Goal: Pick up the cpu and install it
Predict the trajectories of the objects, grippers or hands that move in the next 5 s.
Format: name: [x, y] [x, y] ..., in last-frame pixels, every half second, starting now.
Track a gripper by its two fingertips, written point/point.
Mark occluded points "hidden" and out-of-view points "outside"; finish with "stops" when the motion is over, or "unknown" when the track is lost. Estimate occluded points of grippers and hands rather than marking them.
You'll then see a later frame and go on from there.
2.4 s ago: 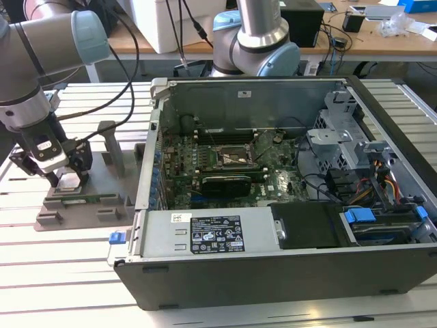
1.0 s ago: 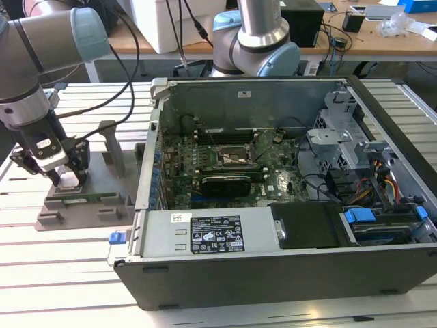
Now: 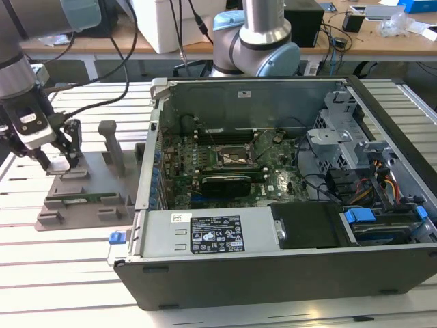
silver square CPU: [59, 165] [54, 158] [50, 153] [47, 147] [44, 142] [38, 131] [31, 118] [24, 105] [24, 102] [31, 99] [47, 98]
gripper: [72, 164]/[48, 167] [69, 159]/[45, 161] [66, 153]/[41, 155] [63, 148]/[38, 150] [59, 140]/[34, 143] [51, 124]/[24, 126] [47, 115]/[18, 118] [43, 108]/[14, 110] [39, 101]/[10, 103] [50, 100]/[21, 102] [62, 100]/[32, 102]

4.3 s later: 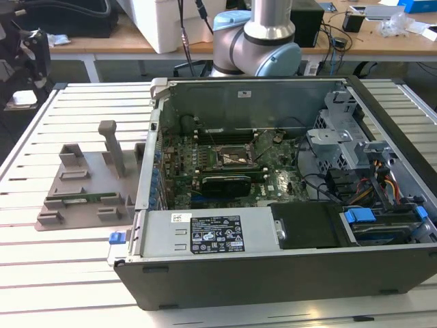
silver square CPU: [24, 100] [40, 99] [57, 98] [75, 97] [98, 97] [117, 96] [135, 96] [151, 96] [163, 97] [174, 98] [187, 99]
gripper: [44, 101]/[14, 103] [61, 100]/[32, 102] [65, 100]/[35, 101] [91, 100]/[62, 101] [115, 99]/[87, 101] [133, 99]/[105, 101] [150, 99]/[122, 100] [169, 99]/[142, 100] [182, 100]/[155, 101] [192, 102]/[165, 103] [203, 103]/[177, 104]

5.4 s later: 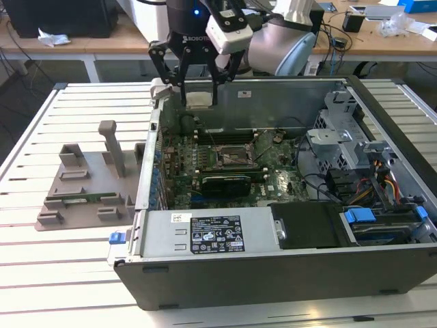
silver square CPU: [199, 100] [209, 101] [219, 103] [228, 105] [233, 108] [239, 112] [242, 116] [242, 119] [241, 122] [241, 124] [241, 127]
gripper: [212, 104]/[186, 104] [222, 104]/[196, 105] [232, 105]/[206, 106] [241, 108]/[216, 108] [245, 111]/[221, 112] [250, 114]/[226, 115] [253, 118]/[229, 118] [252, 122]/[229, 122] [252, 124]/[229, 125] [252, 126]/[229, 127] [251, 129]/[229, 130]

